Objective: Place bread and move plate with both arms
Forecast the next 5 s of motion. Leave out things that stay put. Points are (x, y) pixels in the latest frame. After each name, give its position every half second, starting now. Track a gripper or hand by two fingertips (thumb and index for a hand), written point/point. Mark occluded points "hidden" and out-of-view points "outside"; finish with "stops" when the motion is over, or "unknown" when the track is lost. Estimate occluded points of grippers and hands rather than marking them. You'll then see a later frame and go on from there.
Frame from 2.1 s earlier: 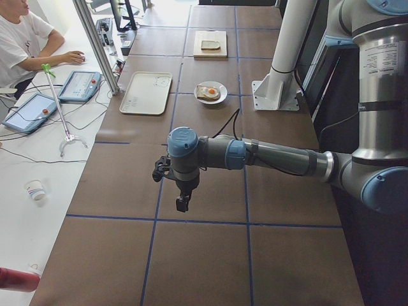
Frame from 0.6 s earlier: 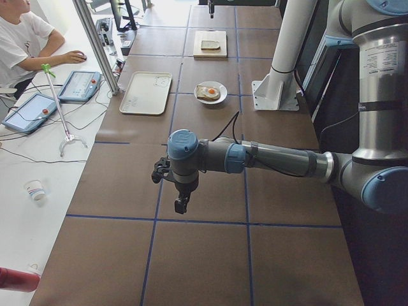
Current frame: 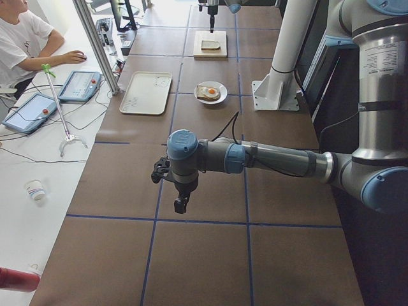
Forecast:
plain bread slice: (210, 45) (210, 45) (210, 45) (210, 45) (210, 45) (210, 45) (210, 45) (209, 45) (208, 45) (207, 49) (207, 63)
hand on the left: outside outside (38, 51)/(42, 53) (57, 43)/(61, 44) (81, 33)/(87, 31) (100, 25)/(106, 22) (100, 25)/(106, 22) (100, 25)/(106, 22) (100, 25)/(106, 22) (100, 26)/(106, 22) (98, 28)/(104, 25)
robot's left gripper: (184, 211)/(193, 190) (183, 210)/(192, 189) (183, 209)/(192, 189) (182, 208)/(191, 187) (182, 207)/(191, 186) (182, 207)/(191, 186) (182, 207)/(191, 186) (182, 207)/(191, 186) (182, 206)/(191, 185) (182, 205)/(191, 185) (182, 202)/(191, 181)
robot's right gripper: (212, 34)/(212, 30) (212, 39)/(213, 35) (211, 43)/(212, 39) (211, 44)/(212, 40) (212, 44)/(212, 42) (212, 44)/(212, 42) (212, 43)/(212, 42) (212, 42)/(212, 42) (212, 40)/(212, 40) (206, 41)/(206, 41) (205, 57)/(205, 57)

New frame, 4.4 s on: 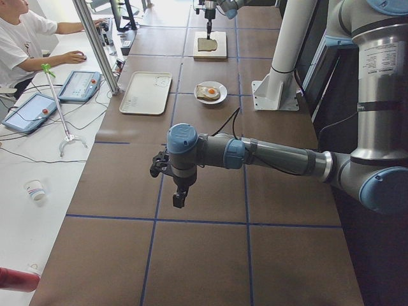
plain bread slice: (207, 45) (207, 59) (207, 73) (207, 87) (208, 90) (208, 90) (208, 91) (208, 91) (208, 91) hidden hidden
hand on the left: (100, 25)/(106, 22) (99, 27)/(105, 24) (98, 29)/(103, 27) (96, 32)/(101, 30) (96, 32)/(101, 29) (96, 32)/(101, 29) (95, 32)/(100, 29) (93, 31)/(97, 29) (90, 30)/(94, 28) (52, 16)/(50, 12) (28, 7)/(23, 2)
robot's left gripper: (182, 205)/(191, 185) (182, 203)/(191, 182) (182, 201)/(191, 181) (182, 201)/(191, 180) (182, 201)/(191, 180) (182, 201)/(191, 180) (183, 201)/(191, 181) (183, 196)/(190, 175) (188, 161)/(191, 142) (195, 127)/(194, 110) (202, 107)/(199, 91)
robot's right gripper: (209, 40)/(209, 40) (204, 51)/(204, 51) (207, 72)/(207, 72) (208, 82)/(208, 82) (210, 84)/(210, 84) (210, 84)/(210, 84) (210, 84)/(210, 84) (208, 81)/(208, 81) (203, 65)/(204, 65) (197, 53)/(199, 52) (194, 40)/(195, 39)

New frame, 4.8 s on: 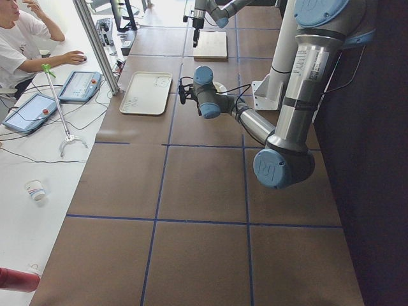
plain bread slice: hidden hidden hidden (208, 91) (208, 91) (208, 91) (208, 91) (208, 91) (207, 86) (191, 85) (172, 85)
white round plate: (210, 93) (210, 93) (210, 93) (210, 93) (210, 93) (210, 93) (210, 93) (210, 93) (209, 88) (193, 87) (175, 87)
toast with fried egg: hidden hidden hidden (208, 93) (208, 93) (208, 93) (208, 93) (208, 93) (207, 89) (191, 88) (172, 88)
robot's left gripper: (200, 112)/(198, 97) (202, 106)/(198, 91) (204, 105)/(201, 91) (206, 108)/(204, 96) (208, 106)/(207, 99) (210, 105)/(209, 98) (212, 104)/(211, 99) (213, 103)/(212, 100) (213, 97)/(212, 96) (197, 91)/(197, 90) (173, 92)/(172, 91)
robot's right gripper: (195, 47)/(196, 46) (195, 32)/(195, 31) (197, 30)/(197, 29) (197, 31)/(197, 29) (198, 31)/(197, 29) (198, 30)/(198, 29) (199, 30)/(199, 29) (199, 30)/(199, 29) (199, 30)/(199, 29) (200, 29)/(199, 28) (202, 27)/(202, 26)

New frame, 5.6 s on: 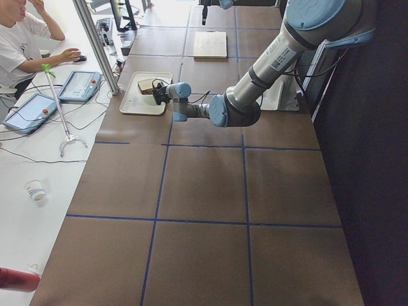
hand on the left: (31, 3)/(27, 0) outside outside outside (36, 8)/(34, 4) outside outside outside outside outside outside
hand on the right: (75, 54)/(81, 52) (75, 54)/(81, 52) (75, 54)/(81, 52) (74, 54)/(81, 51) (74, 54)/(80, 50) (74, 54)/(80, 50) (74, 54)/(80, 50) (74, 54)/(80, 50) (73, 53)/(79, 50) (64, 46)/(69, 42) (49, 34)/(53, 29)
robot's left gripper: (158, 95)/(158, 94) (157, 96)/(156, 95) (156, 97)/(154, 93) (155, 100)/(153, 95) (152, 102)/(150, 93) (151, 111)/(149, 101) (148, 127)/(151, 117) (148, 160)/(156, 149) (163, 202)/(173, 185) (194, 217)/(199, 194) (191, 219)/(196, 196)
robot's right gripper: (204, 26)/(204, 25) (205, 26)/(204, 25) (205, 26)/(204, 25) (205, 26)/(204, 25) (204, 27)/(204, 25) (200, 26)/(201, 24) (202, 21)/(202, 17) (207, 11)/(206, 5) (211, 6)/(209, 1) stops

